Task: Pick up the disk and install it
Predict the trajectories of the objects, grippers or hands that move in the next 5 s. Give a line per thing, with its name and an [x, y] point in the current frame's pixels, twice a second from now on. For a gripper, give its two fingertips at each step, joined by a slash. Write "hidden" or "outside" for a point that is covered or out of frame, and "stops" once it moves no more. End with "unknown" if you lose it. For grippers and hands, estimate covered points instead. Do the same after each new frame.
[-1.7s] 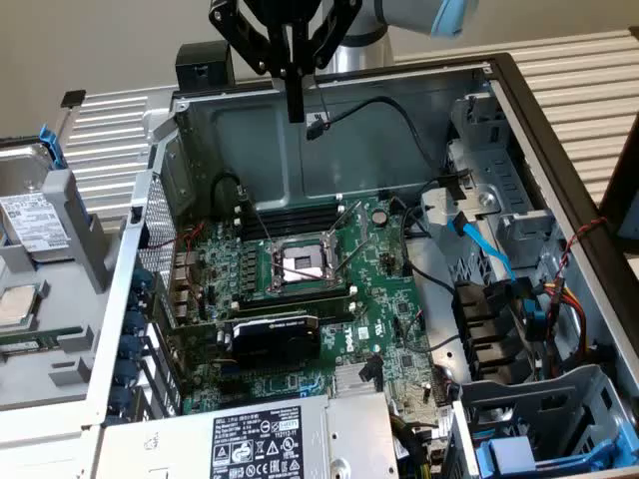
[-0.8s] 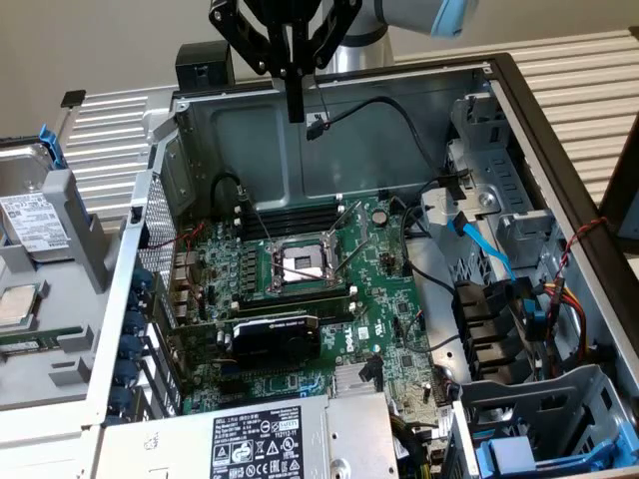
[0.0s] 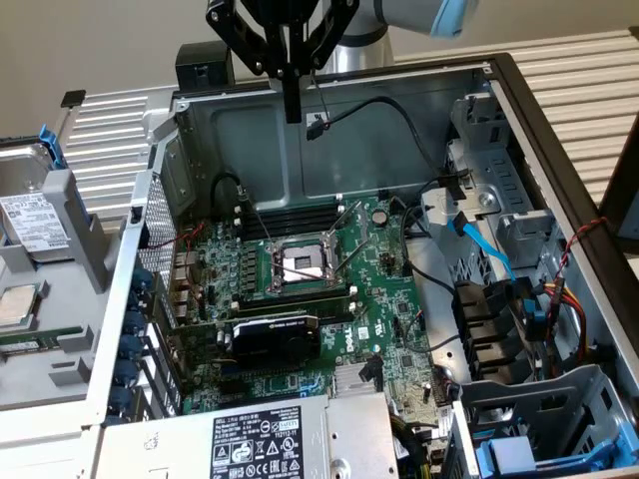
black two-finger gripper: [291, 123]/[298, 122] [275, 126]/[283, 125] [260, 129]/[268, 128] [237, 133]/[245, 133] [215, 137]/[223, 137] [193, 142]/[200, 141] [168, 146]/[176, 145] [145, 150]/[153, 149] [122, 149]/[130, 148] [103, 146]/[111, 145] [90, 142]/[98, 141]

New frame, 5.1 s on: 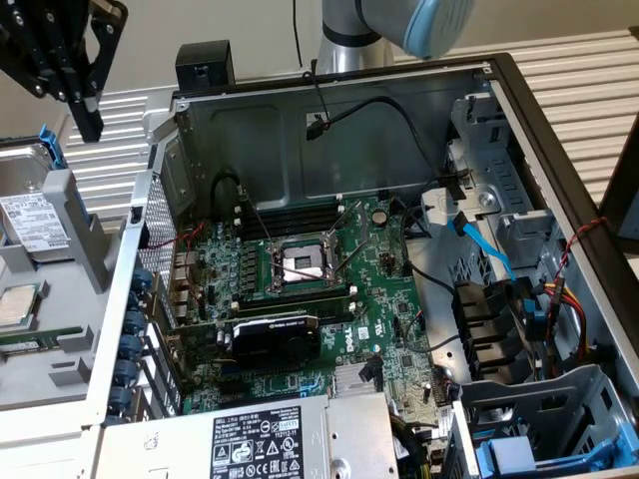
black two-finger gripper: [87, 142]/[95, 141] [68, 140]/[76, 139] [50, 139]/[58, 138] [31, 138]/[39, 137] [24, 129]/[32, 128] [17, 121]/[25, 120] [8, 116]/[15, 115] [0, 113]/[4, 111] [0, 102]/[1, 99] outside outside

